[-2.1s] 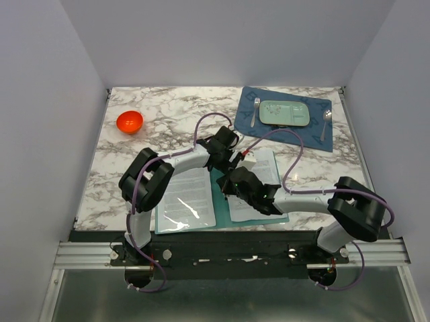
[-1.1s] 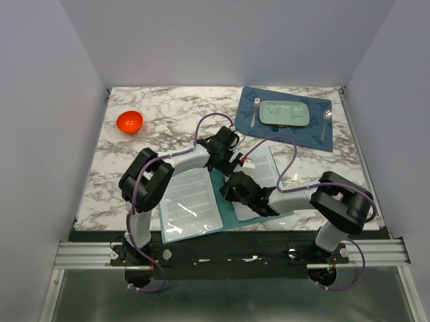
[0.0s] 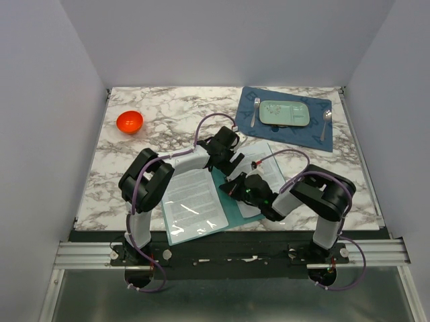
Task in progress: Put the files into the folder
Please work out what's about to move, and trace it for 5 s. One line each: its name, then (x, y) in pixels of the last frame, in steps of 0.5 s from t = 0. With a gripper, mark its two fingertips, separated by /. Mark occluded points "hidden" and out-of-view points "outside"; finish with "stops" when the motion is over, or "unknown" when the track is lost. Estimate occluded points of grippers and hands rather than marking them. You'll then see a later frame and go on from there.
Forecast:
teal folder: (222, 191) (222, 191) (222, 191) (222, 191) (222, 191) (222, 191) (222, 191) (222, 191) (222, 191) (226, 189) (225, 177)
robot's left gripper: (212, 157)/(227, 169) (211, 156)/(227, 169) (211, 156)/(226, 169) (208, 156)/(223, 170) (197, 134)/(215, 147) (149, 150)/(170, 159) (145, 161)/(165, 169) (144, 161)/(164, 169) (142, 162)/(162, 170) (138, 163)/(159, 171) (139, 165)/(157, 168)
robot's right gripper: (222, 187)/(222, 187) (220, 188)/(220, 188) (221, 187)/(221, 187) (219, 182)/(223, 185) (221, 172)/(227, 174) (227, 179)/(231, 178) (225, 184)/(228, 183) (226, 186)/(230, 186) (227, 186)/(227, 186) (232, 181)/(232, 181) (234, 168)/(234, 168)

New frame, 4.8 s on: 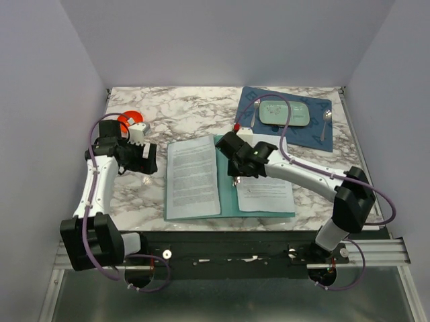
teal folder: (228, 177) (222, 178) (219, 178) (217, 179) (215, 180) (212, 181) (201, 179) (200, 180) (196, 179) (183, 171) (191, 175)
robot's left gripper: (137, 164)/(156, 169) (146, 163)/(161, 166) (149, 165)/(163, 167) (155, 169)/(166, 170) (155, 166)/(166, 167) (156, 160)/(166, 160) (156, 158)/(166, 158) (166, 155)/(169, 155) (160, 153)/(160, 153) (153, 146)/(153, 146) (168, 151)/(176, 153)
robot's right gripper: (234, 171)/(234, 171) (231, 171)/(231, 171) (228, 170)/(228, 170) (225, 169)/(225, 169) (226, 176)/(226, 176) (220, 183)/(220, 183) (203, 182)/(203, 182) (198, 184)/(199, 184) (189, 178)/(203, 182) (219, 174)/(235, 180) (226, 187)/(237, 191)

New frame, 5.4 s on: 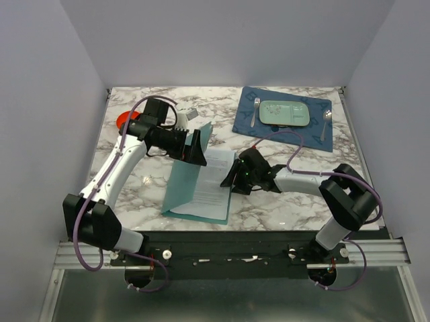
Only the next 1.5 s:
robot's left gripper: (191, 159)/(206, 163) (178, 143)/(194, 156) (143, 156)/(163, 165) (141, 161)/(162, 168)
robot's right gripper: (222, 185)/(232, 190) (235, 185)/(246, 191) (242, 177)/(261, 182) (245, 174)/(264, 174)

